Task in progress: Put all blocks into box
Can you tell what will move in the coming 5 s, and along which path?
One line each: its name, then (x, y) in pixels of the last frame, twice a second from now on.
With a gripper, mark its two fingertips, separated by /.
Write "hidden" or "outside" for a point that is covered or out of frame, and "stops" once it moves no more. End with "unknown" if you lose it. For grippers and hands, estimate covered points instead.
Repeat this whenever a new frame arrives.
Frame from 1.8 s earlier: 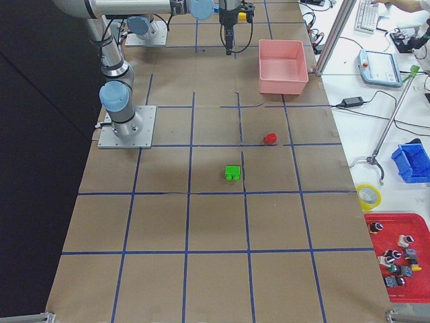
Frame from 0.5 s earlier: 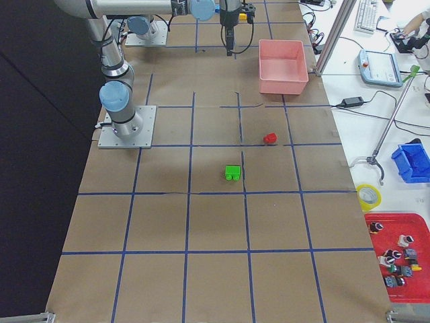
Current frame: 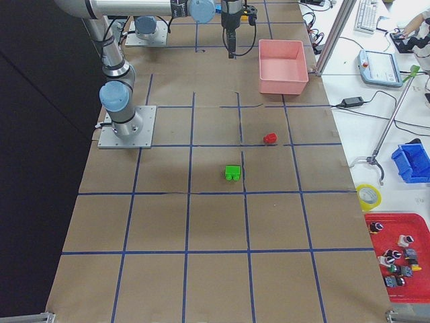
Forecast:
robot's left gripper: outside outside outside outside outside outside/(216, 1) (224, 2)/(220, 8) (226, 7)/(222, 13) stops
robot's right gripper: (230, 46)/(231, 59) (235, 60)/(239, 74) (239, 83)/(243, 99) (238, 111)/(241, 129) (240, 132)/(241, 151) (239, 149)/(240, 167) (236, 158)/(237, 176) (235, 163)/(235, 180) (233, 164)/(233, 181) (231, 166)/(231, 183) (230, 166)/(230, 183)

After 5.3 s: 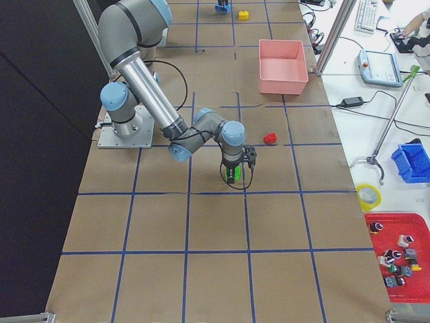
green block: (232, 173) (232, 173) (232, 173) (232, 173) (241, 162) (254, 145) (267, 127) (274, 102) (279, 71) (279, 68) (276, 73)
blue block: (222, 8) hidden hidden (271, 8) hidden hidden hidden hidden (280, 65) stops
robot's left gripper: (227, 8)/(224, 12) outside outside (265, 2)/(268, 6) (280, 21)/(284, 26) (284, 41)/(288, 46) (283, 44)/(289, 51) (283, 23)/(291, 31) (278, 1)/(283, 9) outside outside
robot's right gripper: (230, 167)/(230, 182) (231, 167)/(231, 183) (231, 169)/(231, 183) (231, 170)/(231, 182) (235, 168)/(235, 180) (247, 155)/(248, 167) (265, 128)/(268, 140) (277, 95)/(278, 106) (279, 63)/(277, 74) (282, 53)/(279, 63) (284, 47)/(280, 61)

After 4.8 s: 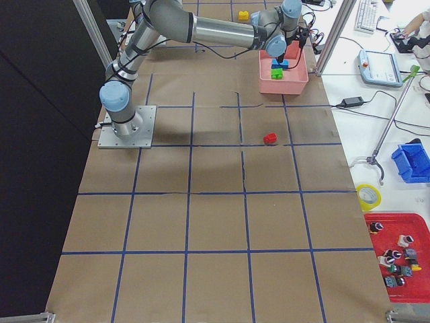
red block: (270, 139) (270, 139) (270, 139) (270, 139) (270, 139) (270, 139) (270, 139) (272, 134) (276, 127) (277, 114) (272, 89)
yellow block: (243, 15) (243, 15) (243, 15) (243, 15) (243, 15) (243, 15) (243, 14) (250, 10) (261, 4) (267, 0) hidden
robot's left gripper: outside outside/(248, 4) (244, 7)/(244, 14) (243, 10)/(242, 17) (243, 12)/(243, 18) (243, 15)/(243, 21) (243, 15)/(243, 20) (247, 7)/(246, 11) outside (272, 5)/(274, 10) (278, 30)/(282, 35)
robot's right gripper: (283, 49)/(280, 62) (287, 44)/(284, 59) (287, 62)/(288, 78) (280, 97)/(284, 112) (273, 118)/(278, 133) (269, 128)/(275, 142) (267, 131)/(272, 145) (268, 134)/(271, 141) (274, 130)/(276, 136) (277, 115)/(279, 121) (274, 88)/(274, 93)

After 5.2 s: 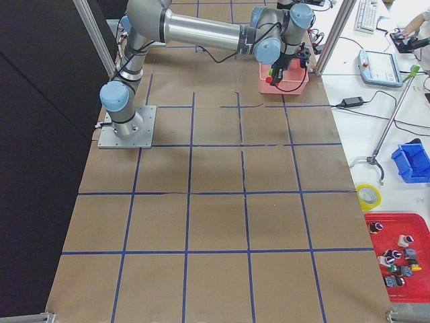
red block: (271, 80) (269, 65) (270, 55) (276, 57) stops
robot's left gripper: (279, 35)/(283, 41) (281, 36)/(286, 43) (279, 11)/(284, 18) outside/(269, 4) outside outside stops
robot's right gripper: (273, 79)/(272, 85) (268, 64)/(266, 69) (273, 51)/(270, 56) (280, 48)/(277, 54) (282, 44)/(276, 59) (276, 49)/(273, 63) (257, 42)/(258, 56) (231, 41)/(233, 54) (222, 42)/(223, 55) stops

